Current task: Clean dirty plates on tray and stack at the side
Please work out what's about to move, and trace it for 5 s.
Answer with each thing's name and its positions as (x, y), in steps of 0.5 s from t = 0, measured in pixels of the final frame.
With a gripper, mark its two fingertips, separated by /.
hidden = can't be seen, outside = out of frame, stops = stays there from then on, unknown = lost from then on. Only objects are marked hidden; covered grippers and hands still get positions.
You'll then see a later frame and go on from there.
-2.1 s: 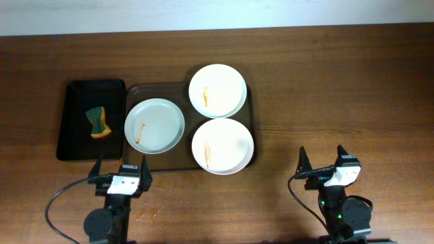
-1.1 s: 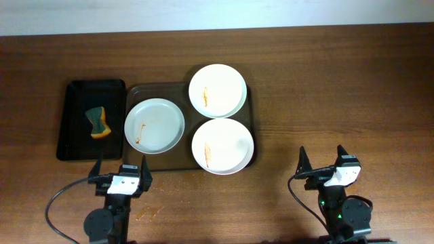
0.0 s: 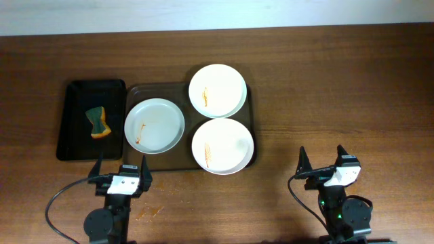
robot's left gripper: (104, 156)/(142, 160) (103, 155)/(142, 159) (111, 150)/(151, 158) (110, 123)/(153, 138) (128, 84)/(160, 98) (126, 75)/(157, 84) (100, 88)/(136, 86) (70, 99)/(105, 87) (57, 78)/(93, 67) (44, 85)/(83, 70) (56, 102)/(92, 86)
robot's right gripper: (303, 149)/(336, 148) (302, 149)/(336, 148) (303, 148)/(338, 143) (309, 145)/(347, 137) (301, 125)/(338, 116) (273, 96)/(302, 89) (239, 89)/(265, 86) (188, 93)/(209, 91) (172, 115)/(190, 112) (171, 113)/(189, 111) (171, 120)/(186, 119)

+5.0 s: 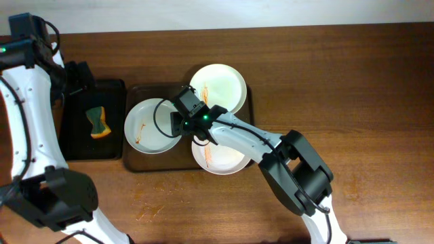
green and yellow sponge: (98, 123) (98, 123) (98, 123) (98, 123) (98, 123) (101, 123) (116, 114) (143, 109) (156, 129) (157, 144) (139, 129)
pale blue plate: (155, 126) (155, 126) (153, 125) (155, 124) (157, 125) (157, 125) (162, 126) (167, 125) (165, 128) (163, 134) (155, 123)
robot's left gripper: (56, 102)/(92, 86) (62, 105)/(96, 90) (67, 109)/(98, 95) (87, 120)/(112, 108) (90, 124)/(110, 115) (96, 124)/(103, 120) (104, 109)/(104, 109) (147, 116)/(147, 116) (154, 127)/(154, 127) (157, 149)/(157, 149) (133, 129)/(133, 129)
robot's right gripper: (171, 120)/(186, 119) (176, 121)/(183, 121) (180, 113)/(180, 113) (183, 112)/(184, 112) (183, 113)/(184, 113) (183, 113)/(184, 113) (190, 120)/(190, 120) (196, 116)/(196, 116) (192, 118)/(193, 118) (187, 120)/(188, 120) (183, 122)/(183, 122)

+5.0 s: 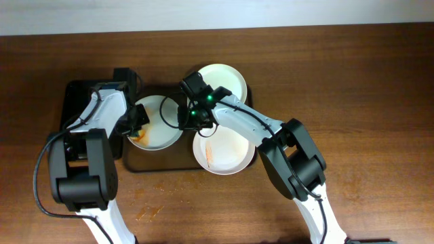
green and yellow sponge: (139, 129) (155, 112) (154, 110) (155, 122) (145, 135) (149, 124) (162, 111) (157, 126) (141, 136) (154, 112) (128, 72)
pale blue plate: (155, 123) (158, 120) (157, 123) (157, 131) (157, 131) (161, 121) (160, 122) (156, 133) (156, 134) (160, 121) (160, 127)
robot's left gripper: (133, 129)/(133, 129) (158, 108)/(158, 108) (148, 111)/(148, 111) (153, 128)/(153, 128) (144, 137)/(144, 137) (150, 126)/(150, 126) (170, 107)/(170, 107) (155, 135)/(155, 135) (134, 143)/(134, 143) (155, 112)/(155, 112) (122, 69)/(122, 69)

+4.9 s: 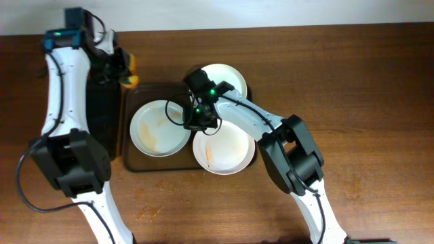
green and yellow sponge: (130, 71) (121, 77) (121, 83) (124, 86) (125, 87) (128, 86) (139, 87) (139, 87) (141, 87) (146, 90) (145, 88)
pale blue plate: (160, 128) (161, 122) (170, 103) (174, 97) (184, 94) (233, 82) (300, 84) (299, 111) (300, 116) stops
robot's left gripper: (129, 72)/(129, 72) (122, 78)/(122, 78) (122, 86)/(122, 86) (126, 88)/(126, 88) (126, 88)/(126, 88) (129, 86)/(129, 86) (140, 85)/(140, 85) (140, 84)/(140, 84) (140, 85)/(140, 85) (148, 88)/(148, 88) (147, 86)/(147, 86)
robot's right gripper: (187, 124)/(187, 124) (188, 110)/(188, 110) (201, 100)/(201, 100) (192, 95)/(192, 95) (206, 95)/(206, 95) (268, 72)/(268, 72) (334, 92)/(334, 92) (326, 121)/(326, 121) (308, 120)/(325, 126) (255, 136)/(270, 138) (246, 140)/(261, 141)

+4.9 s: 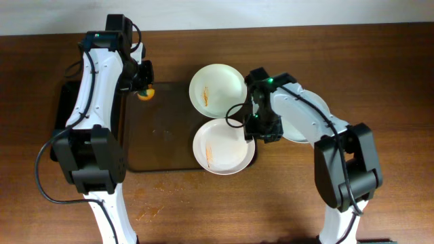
green and yellow sponge: (145, 88) (145, 87) (145, 87) (145, 87) (145, 96) (152, 117) (158, 138) (163, 153) (162, 141) (172, 132) (170, 133)
pinkish white plate: (224, 146) (223, 148) (197, 158) (173, 142) (170, 139) (171, 140) (171, 140) (171, 140) (171, 134) (174, 127) (171, 128)
robot's left gripper: (147, 86)/(147, 86) (147, 85)/(147, 85) (147, 85)/(147, 85) (147, 85)/(147, 85) (146, 95)/(146, 95) (152, 120)/(152, 120) (158, 145)/(158, 145) (168, 151)/(168, 151) (164, 130)/(164, 130) (175, 133)/(175, 133) (161, 129)/(161, 129)
robot's right gripper: (247, 140)/(263, 140) (251, 148)/(252, 148) (225, 152)/(226, 152) (198, 139)/(203, 139) (194, 134)/(200, 135) (198, 133)/(198, 133) (198, 133)/(198, 133) (199, 133)/(199, 133) (199, 129)/(199, 129) (200, 131)/(200, 131) (196, 131)/(196, 131)

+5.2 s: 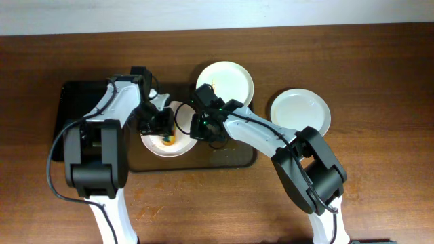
green and yellow sponge: (169, 134) (166, 138) (163, 142) (163, 137) (161, 111) (151, 93) (143, 91) stops
pinkish white plate: (170, 129) (169, 133) (168, 137) (168, 136) (168, 137) (173, 137) (190, 131) (206, 123) (215, 106) (216, 115) (217, 133)
robot's left gripper: (172, 135)/(172, 135) (167, 117)/(167, 117) (145, 150)/(145, 150) (169, 141)/(169, 141) (161, 97)/(161, 97) (149, 94)/(149, 94) (145, 94)/(145, 94) stops
robot's right gripper: (197, 132)/(197, 132) (196, 131)/(196, 131) (194, 134)/(194, 134) (196, 133)/(196, 133) (196, 133)/(196, 133) (204, 134)/(204, 134) (223, 125)/(223, 125) (229, 117)/(229, 117) (233, 108)/(233, 108) (231, 109)/(231, 109) (232, 114)/(237, 113)

